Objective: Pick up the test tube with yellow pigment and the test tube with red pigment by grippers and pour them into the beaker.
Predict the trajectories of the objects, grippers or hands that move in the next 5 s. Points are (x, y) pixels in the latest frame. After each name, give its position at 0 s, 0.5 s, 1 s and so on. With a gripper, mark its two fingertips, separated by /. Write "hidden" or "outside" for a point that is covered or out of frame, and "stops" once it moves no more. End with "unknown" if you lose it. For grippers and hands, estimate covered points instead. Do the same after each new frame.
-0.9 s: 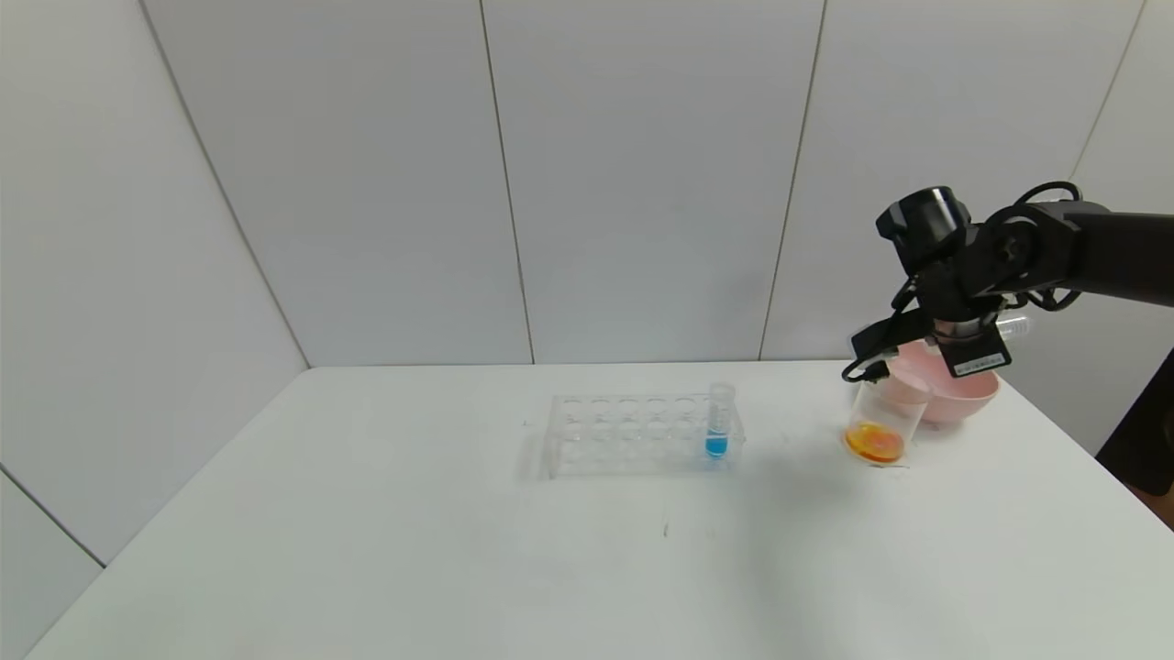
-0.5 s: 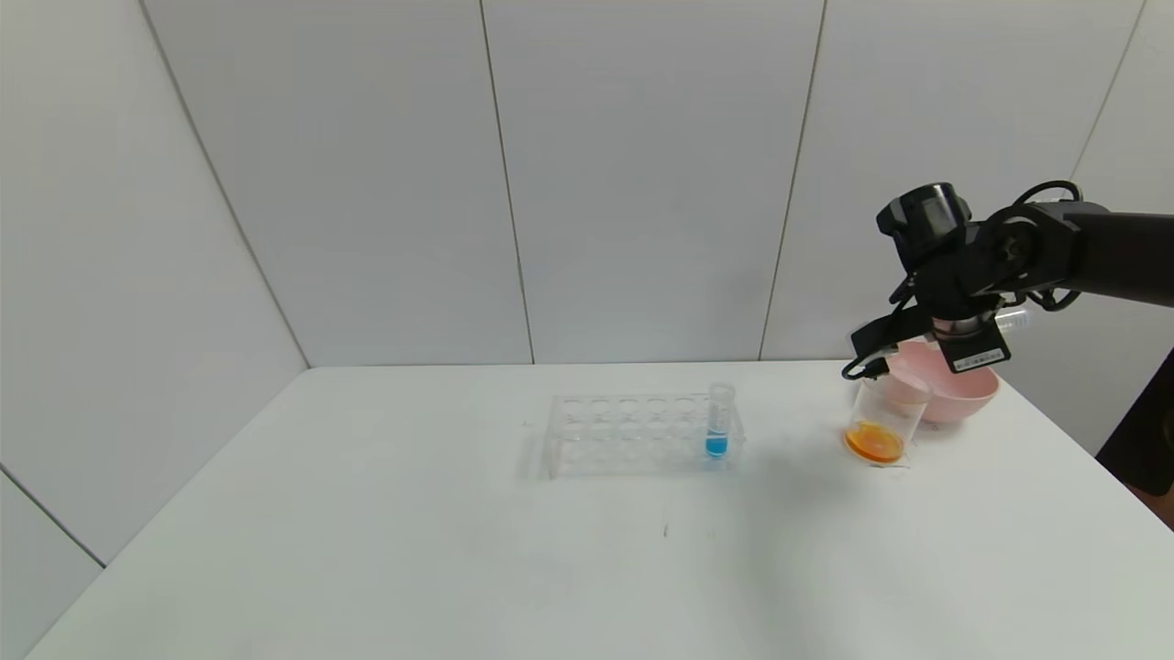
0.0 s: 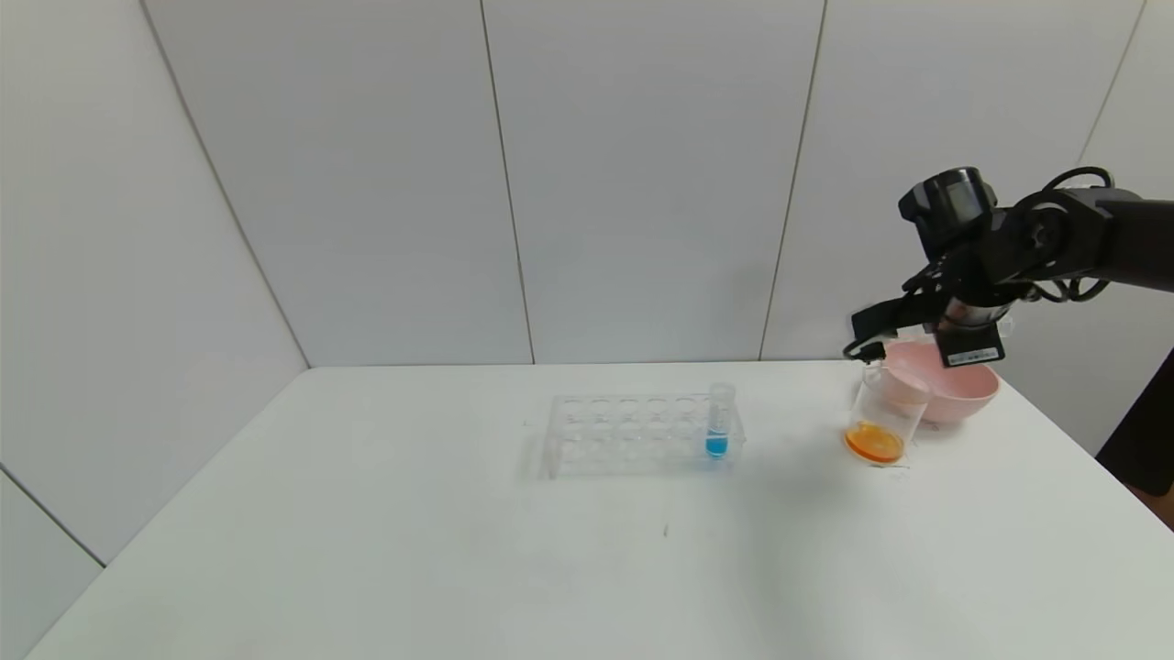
clear test tube: (965, 328) (970, 342) (972, 339) (974, 335) (969, 328) (955, 335) (947, 341) (936, 368) (939, 380) stops
robot's right gripper: (951, 341)/(946, 321) (950, 344)/(955, 327) (1013, 331)/(1027, 323) (1006, 301)/(1026, 300) (969, 304)/(988, 304) (952, 307)/(969, 307) (946, 318)/(963, 318) (941, 320)/(968, 320) (927, 314)/(977, 314) (859, 299)/(918, 303) (892, 283)/(965, 285)

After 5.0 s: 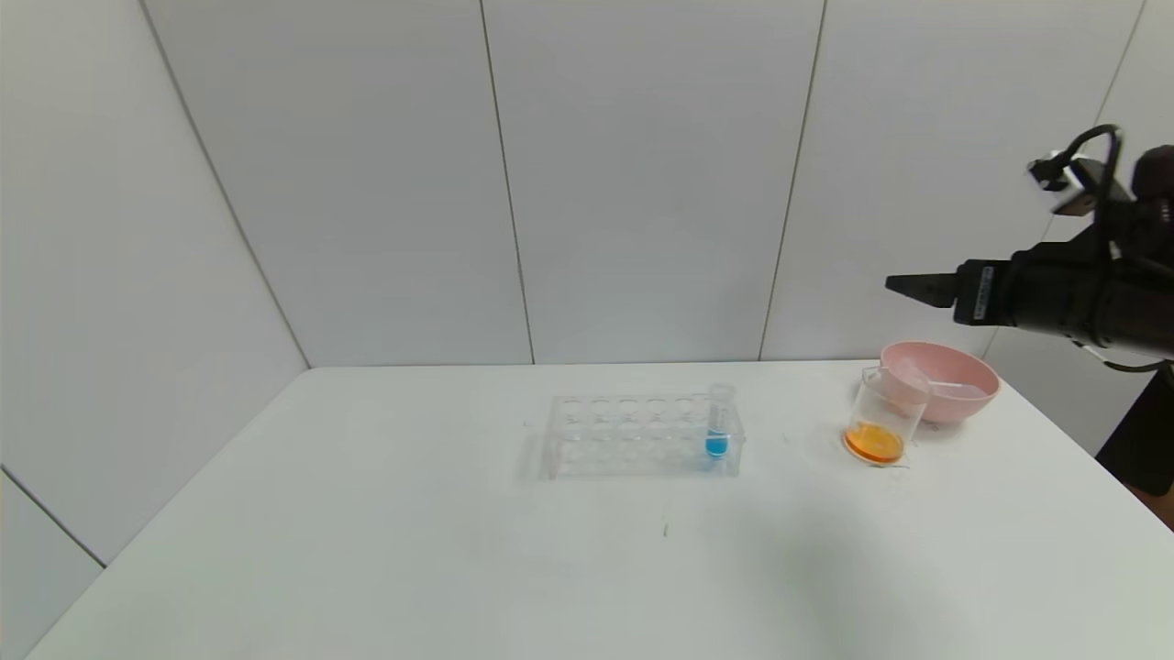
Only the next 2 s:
robot's right gripper: (892, 283)/(965, 285) (1093, 266)/outside outside outside outside

